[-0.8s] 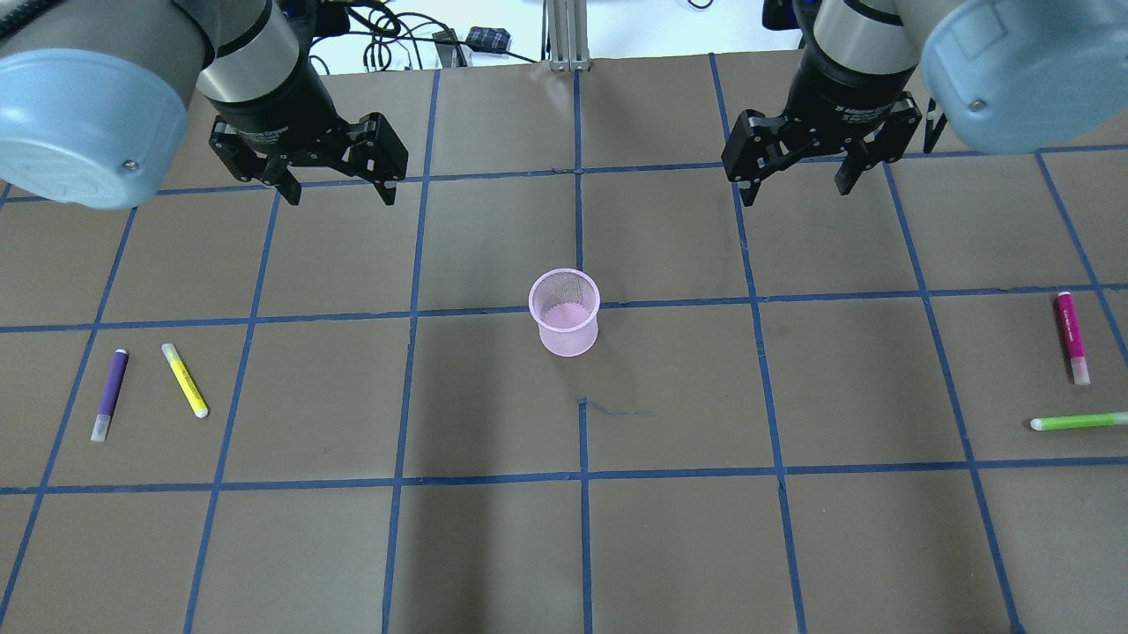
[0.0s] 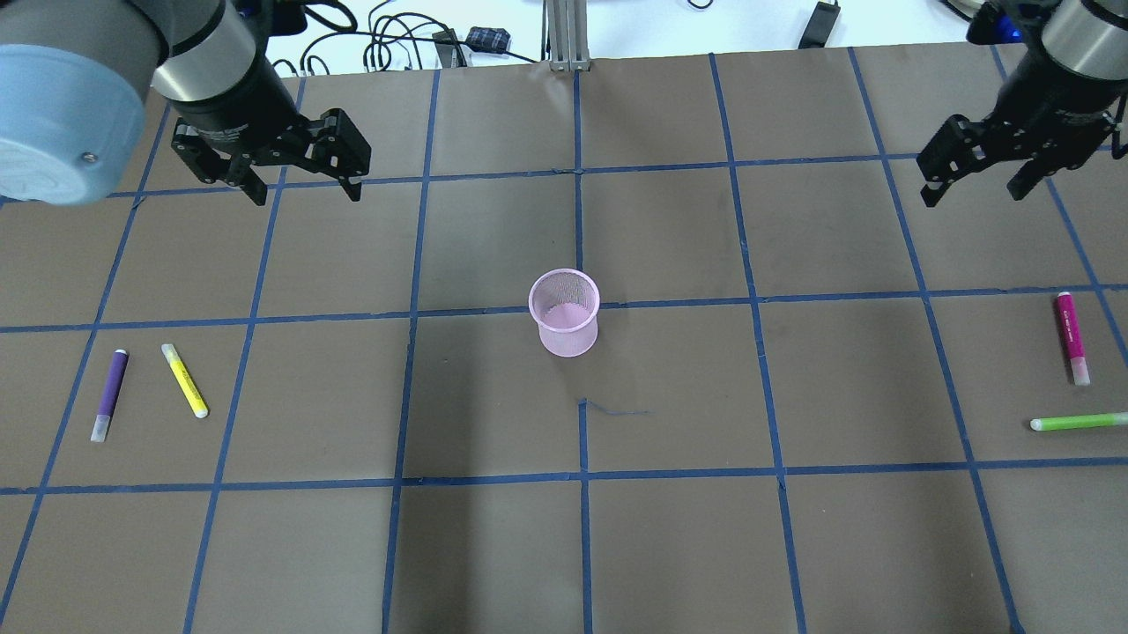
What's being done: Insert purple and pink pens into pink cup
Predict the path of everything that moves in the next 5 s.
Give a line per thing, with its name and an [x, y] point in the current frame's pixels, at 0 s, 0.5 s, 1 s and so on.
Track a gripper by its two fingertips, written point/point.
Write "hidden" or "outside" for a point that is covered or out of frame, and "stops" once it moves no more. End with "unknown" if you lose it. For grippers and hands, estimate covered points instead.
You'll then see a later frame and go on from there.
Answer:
purple pen: [109, 394] [109, 394] [109, 394] [109, 394] [109, 394] [109, 394] [108, 396] [88, 378] [70, 336] [98, 296] [154, 261]
pink pen: [1072, 338] [1072, 338] [1072, 338] [1072, 338] [1072, 338] [1087, 336] [1070, 274] [942, 226] [743, 212] [616, 226] [554, 253]
robot's left gripper: [263, 198]/[350, 194] [149, 208]/[231, 193] [77, 232]/[151, 213] [67, 290]/[129, 287] [76, 342]/[132, 343] [90, 360]/[131, 360] [110, 366]/[126, 366] [98, 351]/[103, 351] [69, 297]/[74, 297] [86, 257]/[92, 257] [154, 219]/[161, 219]
robot's right gripper: [925, 200]/[1007, 195] [1007, 229]/[1080, 226] [1049, 270]/[1114, 264] [1045, 306]/[1106, 303] [1049, 320]/[1088, 317] [1067, 317]/[1079, 316] [1060, 253]/[1074, 250] [918, 196]/[931, 192] [716, 175]/[729, 170] [571, 209]/[585, 204] [540, 222]/[554, 218]

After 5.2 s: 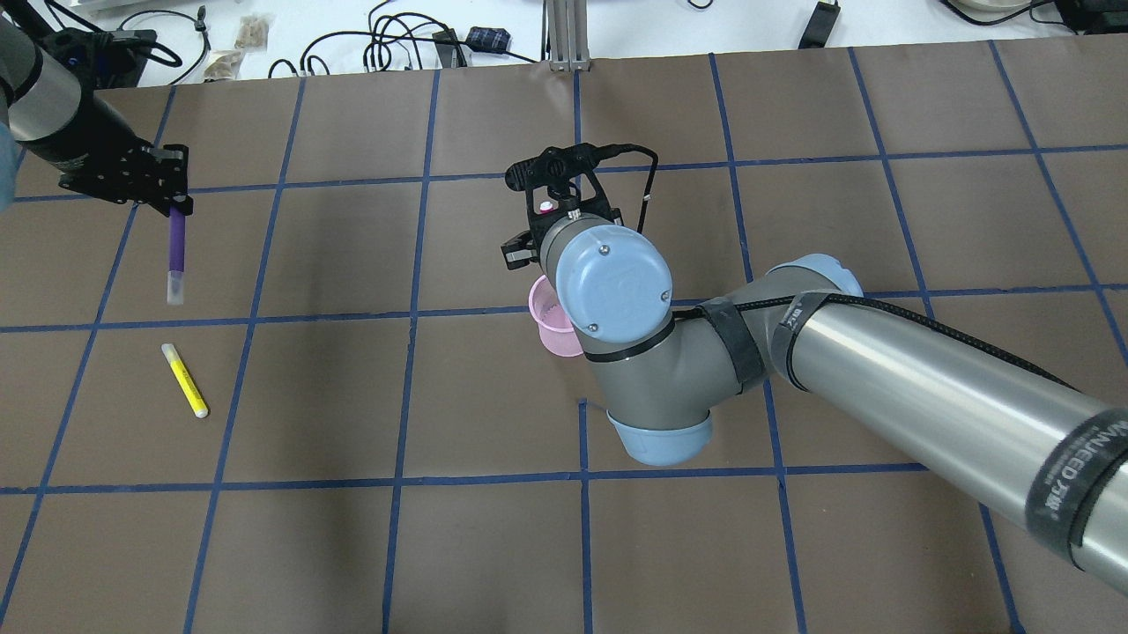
purple pen: [176, 252] [243, 236] [319, 212] [428, 192] [516, 189] [553, 208] hidden hidden hidden [573, 303] [573, 303]
pink pen: [555, 259] [564, 290] [564, 305] [566, 305] [567, 305] [567, 305] hidden hidden hidden [561, 306] [561, 306]
robot's left gripper: [174, 210]/[180, 210] [242, 191]/[249, 190] [309, 165]/[315, 164] [408, 132]/[414, 130] [508, 133]/[515, 131] [558, 162]/[565, 161] [570, 194]/[576, 193] [558, 203]/[564, 202] [526, 215]/[563, 210] [501, 188]/[575, 179] [399, 142]/[481, 131]
robot's right gripper: [544, 230]/[557, 226] [554, 264]/[569, 259] [541, 228]/[609, 211] [605, 182]/[678, 172] [670, 189]/[749, 185] [704, 187]/[790, 181] [716, 209]/[804, 201] stops

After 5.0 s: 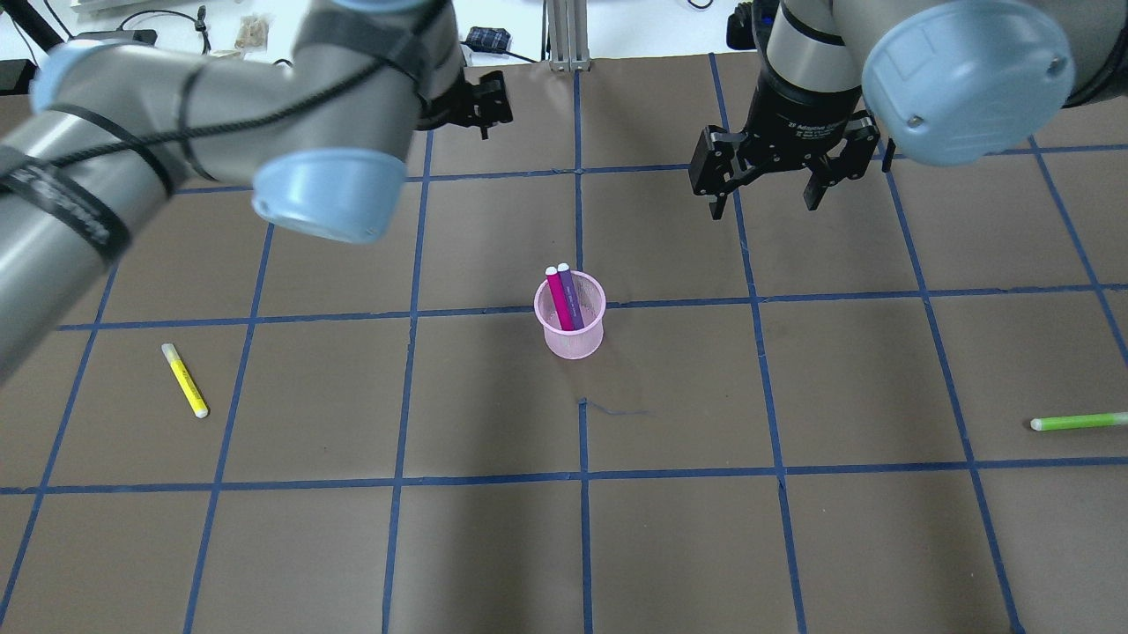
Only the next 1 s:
robot's left gripper: [391, 143]/[473, 131] [261, 183]/[352, 168] [272, 205]/[364, 192]
robot's right gripper: [716, 213]/[803, 205] [721, 206]/[809, 198] [741, 197]/[829, 184]

